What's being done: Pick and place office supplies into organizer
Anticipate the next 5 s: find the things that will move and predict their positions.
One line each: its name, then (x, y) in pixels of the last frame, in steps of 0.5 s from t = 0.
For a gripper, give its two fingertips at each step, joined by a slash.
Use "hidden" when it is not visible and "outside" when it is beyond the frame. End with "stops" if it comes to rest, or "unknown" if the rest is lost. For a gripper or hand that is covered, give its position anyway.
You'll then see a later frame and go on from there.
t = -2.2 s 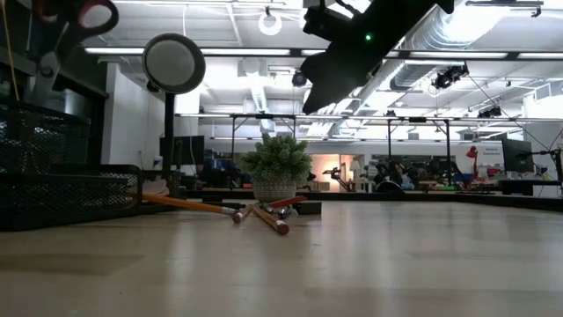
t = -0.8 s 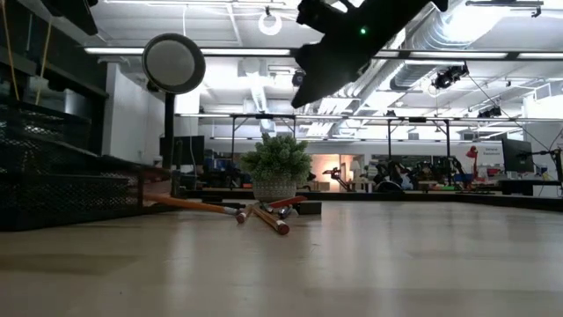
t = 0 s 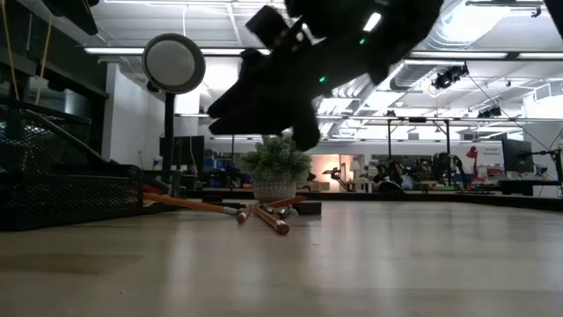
orange pencil: (270, 219) (270, 219) (270, 219) (270, 219) (270, 219) (270, 219) (270, 219) (275, 219) (286, 219) (290, 220) (292, 220)
orange pencil: (245, 213) (245, 213) (245, 213) (245, 213) (245, 213) (245, 213) (245, 213) (249, 213) (261, 213) stops
robot's left gripper: (95, 32)/(86, 19) (99, 32)/(91, 18) (101, 31)/(93, 17) (104, 29)/(96, 16) (106, 28)/(99, 15) stops
robot's right gripper: (208, 129)/(204, 115) (161, 177)/(158, 158) (148, 203)/(145, 186) (146, 199)/(144, 183) (146, 196)/(145, 182) (140, 193)/(140, 184) (141, 189)/(141, 189) (147, 192)/(147, 192) (168, 209)/(165, 199) (177, 184)/(174, 174) (162, 162)/(157, 149)

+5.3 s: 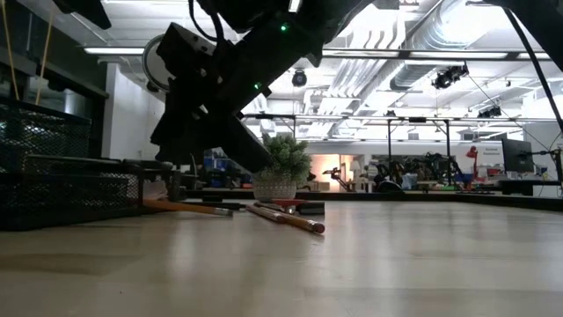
red and gray scissors: (99, 161) (99, 161) (99, 161) (98, 160) (97, 159) (101, 158) (107, 110) (102, 61) (90, 67) (79, 54) (82, 66)
robot's left gripper: (109, 26)/(101, 13) (109, 26)/(102, 13) (110, 26)/(103, 13) (110, 26)/(103, 13) (110, 26)/(103, 13) (110, 26)/(103, 13) (108, 26)/(101, 12) outside outside outside outside
robot's right gripper: (157, 159)/(151, 146) (158, 160)/(152, 148) (155, 169)/(149, 157) (152, 182)/(146, 169) (149, 173)/(147, 168) (157, 166)/(156, 162) (162, 120)/(161, 116) (146, 64)/(145, 59) (133, 61)/(131, 56) (110, 47)/(109, 41) (116, 72)/(114, 66)

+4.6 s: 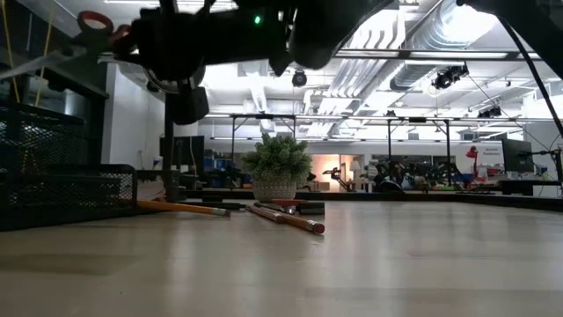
red and gray scissors: (77, 51) (83, 70) (77, 73) (58, 83) (41, 94) (36, 119) (39, 125) (43, 126) (46, 125) stops
robot's right gripper: (114, 51)/(112, 45) (114, 70)/(112, 64) (102, 77)/(100, 71) (73, 71)/(72, 65) (68, 98)/(66, 93) (76, 112)/(66, 90) (83, 117)/(72, 95) (75, 117)/(58, 79) (79, 103)/(64, 60) (101, 101)/(90, 63) (148, 91)/(147, 63)

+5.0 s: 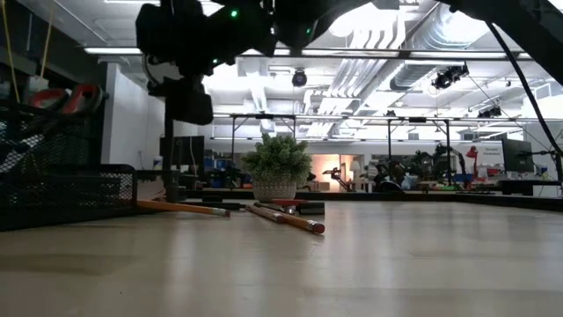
orange pencil: (176, 207) (176, 207) (176, 207) (176, 207) (176, 207) (176, 207) (176, 207) (176, 207) (176, 207) (176, 207) (179, 195)
robot's right gripper: (148, 91)/(147, 63) (203, 127)/(199, 105) (265, 153)/(262, 138) (237, 89)/(238, 96) (183, 154)/(192, 156) (161, 197)/(176, 195) (163, 199)/(177, 196) (160, 194)/(170, 194) (160, 202)/(170, 200) (163, 215)/(168, 214) (178, 201)/(178, 200)

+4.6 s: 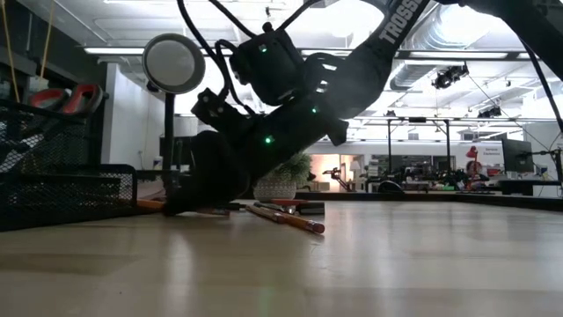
orange pencil: (176, 207) (180, 192) (198, 144) (257, 133) hidden hidden hidden hidden hidden hidden hidden
robot's right gripper: (165, 215)/(167, 214) (181, 199)/(182, 199) (217, 144)/(217, 144) (315, 109)/(315, 108) (322, 18)/(322, 19) outside outside outside outside outside outside

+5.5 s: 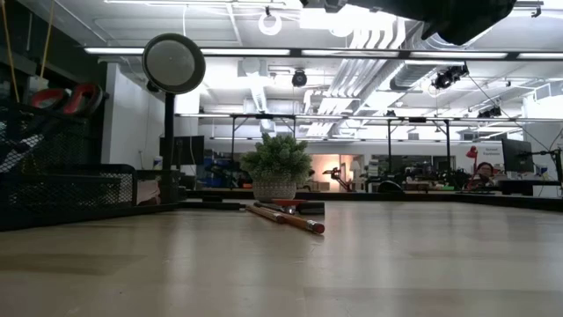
orange pencil: hidden hidden hidden hidden hidden (88, 20) (63, 26) (48, 39) (13, 61) (4, 63) (18, 89)
robot's left gripper: outside outside outside outside outside outside outside (90, 15)/(90, 15) (57, 8)/(57, 8) (45, 30)/(43, 28) (44, 41)/(34, 30)
robot's right gripper: outside outside (265, 25)/(275, 24) (269, 70)/(277, 70) (265, 71)/(271, 74) (269, 39)/(263, 59) (258, 59)/(256, 78) (252, 65)/(250, 83) (251, 62)/(249, 81) stops

